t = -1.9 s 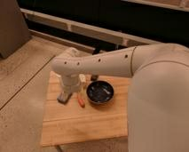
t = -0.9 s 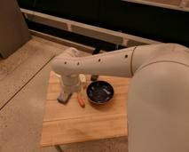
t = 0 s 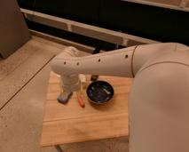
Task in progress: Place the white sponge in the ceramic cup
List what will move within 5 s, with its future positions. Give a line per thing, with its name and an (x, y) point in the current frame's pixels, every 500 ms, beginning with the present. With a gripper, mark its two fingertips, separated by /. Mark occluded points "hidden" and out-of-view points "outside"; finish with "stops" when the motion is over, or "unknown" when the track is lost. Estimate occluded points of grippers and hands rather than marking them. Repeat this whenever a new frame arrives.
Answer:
robot's right gripper: (65, 97)/(84, 95) (59, 91)/(78, 89) (59, 91)/(78, 89) (62, 90)/(79, 90) (55, 96)/(72, 94) (56, 95)/(72, 94) (54, 89)/(69, 92) (61, 93)/(75, 96) (61, 94)/(75, 95) (60, 93)/(74, 94) (61, 95)/(68, 95)

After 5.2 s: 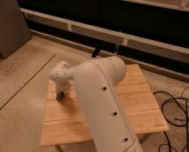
grey-blue sponge: (62, 93) (61, 89) (59, 86) (59, 83) (60, 81) (60, 80) (60, 80) (60, 80) (62, 74) (64, 67) (66, 59)
robot's right gripper: (63, 94)/(66, 94) (61, 88)/(62, 88) (59, 85)/(61, 85) (61, 81)/(62, 81) (61, 81)/(62, 81) (61, 81)/(62, 81) (61, 81)/(62, 81) (61, 81)/(62, 81) (60, 76)/(61, 76) (61, 62)/(62, 62) (64, 59)/(65, 59)

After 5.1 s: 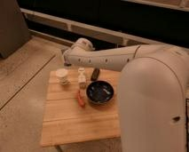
grey-blue sponge: (66, 57) (67, 58) (65, 61) (62, 63) (60, 61) (58, 59) (61, 58) (61, 63) (58, 64) (59, 63) (59, 62)
robot's right gripper: (66, 59)/(67, 59) (69, 60)/(70, 60) (65, 62)/(66, 62) (62, 66)/(63, 66) (59, 62)/(60, 62) (58, 61)/(58, 61) (63, 60)/(63, 59) (58, 67)/(59, 67) (58, 66)/(58, 65) (59, 64)/(59, 63) (58, 64)/(59, 63)

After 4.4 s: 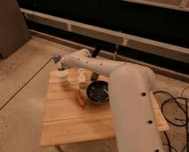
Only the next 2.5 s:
grey-blue sponge: (59, 63) (59, 63) (59, 62) (59, 63) (60, 68) (61, 74)
robot's right gripper: (59, 64)/(59, 63) (58, 64)/(59, 63) (56, 65)/(62, 62) (53, 68)/(65, 60) stops

